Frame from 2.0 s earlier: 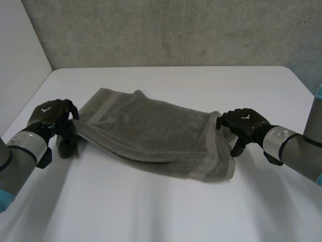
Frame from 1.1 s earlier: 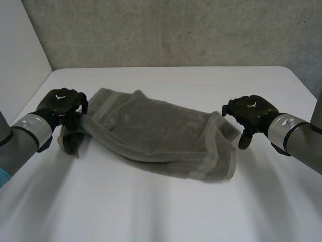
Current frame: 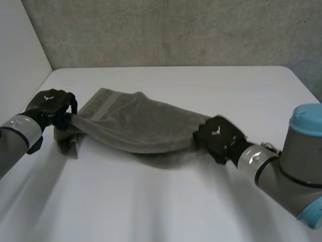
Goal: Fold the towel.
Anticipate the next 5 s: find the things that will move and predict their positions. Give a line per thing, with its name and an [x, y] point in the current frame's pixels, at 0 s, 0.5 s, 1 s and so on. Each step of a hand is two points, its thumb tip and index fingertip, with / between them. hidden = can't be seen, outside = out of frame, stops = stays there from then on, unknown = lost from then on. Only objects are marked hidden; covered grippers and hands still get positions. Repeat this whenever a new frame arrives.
gray towel: [146, 129] [166, 121] [161, 53] [162, 69] [170, 128] [181, 134] [178, 138] stops
left hand: [67, 123]/[74, 113] [64, 79]/[72, 67] outside outside [121, 149]/[132, 131] [125, 164]/[140, 138] [114, 163]/[129, 135] [115, 168]/[127, 146] [116, 171]/[126, 153] [111, 172]/[123, 151] [102, 180]/[118, 153]
right hand: [215, 157]/[197, 142] [242, 92]/[230, 83] outside outside [251, 131]/[242, 115] [269, 143]/[252, 113] [262, 152]/[240, 113] [251, 165]/[230, 136] [245, 172]/[226, 149] [248, 167]/[231, 148] [249, 166]/[232, 147]

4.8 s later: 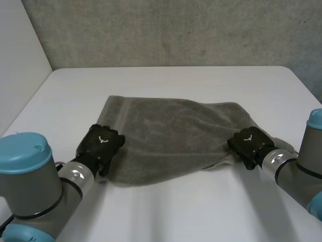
gray towel: [179, 138] [179, 138] [180, 133] [167, 100] [170, 106] [173, 111] [177, 120] [182, 130] [185, 135] [185, 133] [185, 132]
left hand: [103, 174]/[120, 145] [100, 188]/[116, 164] [105, 164]/[115, 144] [55, 63]/[61, 43] [70, 87]/[75, 70] [85, 111]/[88, 97] [90, 123]/[95, 107] [91, 131]/[100, 113] [92, 136]/[102, 117] [91, 137]/[100, 119] [91, 137]/[100, 120]
right hand: [249, 166]/[231, 147] [250, 166]/[232, 147] [252, 157]/[235, 139] [280, 88]/[261, 72] [261, 103]/[244, 88] [241, 118]/[227, 105] [232, 144]/[214, 121] [225, 172]/[203, 138] [225, 181]/[204, 146] [236, 159]/[224, 140] [264, 167]/[249, 149]

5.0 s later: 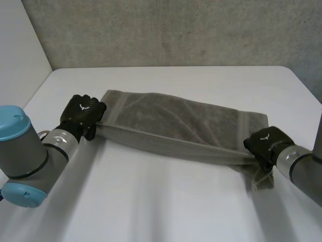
gray towel: [185, 132] [176, 113] [178, 135] [182, 132] [182, 132] [182, 133] [182, 132] [182, 132] [183, 132] [185, 132] [198, 134]
left hand: [91, 137]/[100, 120] [63, 105]/[71, 88] [73, 130]/[84, 110] [97, 117]/[104, 102] [106, 118]/[113, 94] [108, 116]/[116, 85] [106, 108]/[114, 78] [102, 119]/[111, 81] [99, 132]/[109, 87] [97, 138]/[108, 92] [92, 132]/[102, 84]
right hand: [264, 167]/[249, 149] [285, 128]/[262, 109] [275, 144]/[252, 129] [253, 122]/[240, 110] [247, 117]/[231, 101] [256, 114]/[241, 92] [264, 123]/[248, 92] [266, 150]/[248, 116] [271, 158]/[255, 130] [279, 149]/[265, 129] [271, 108]/[260, 90]

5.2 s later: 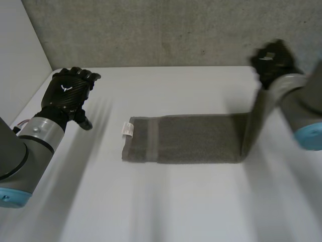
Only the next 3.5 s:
gray towel: [206, 135] [174, 137] [174, 137] [172, 138] [166, 141] [163, 143] stops
left hand: [89, 127]/[98, 77] [91, 127]/[100, 78] [118, 132]/[132, 83] [122, 131]/[135, 80] [106, 117]/[112, 64] [104, 113]/[106, 59] [121, 123]/[123, 72] [131, 129]/[133, 79]
right hand: [263, 82]/[254, 64] [135, 144]/[123, 130] [200, 143]/[179, 109] [209, 164]/[195, 140] [163, 157]/[150, 138] [151, 146]/[138, 123] [188, 128]/[175, 91] [210, 117]/[197, 72]

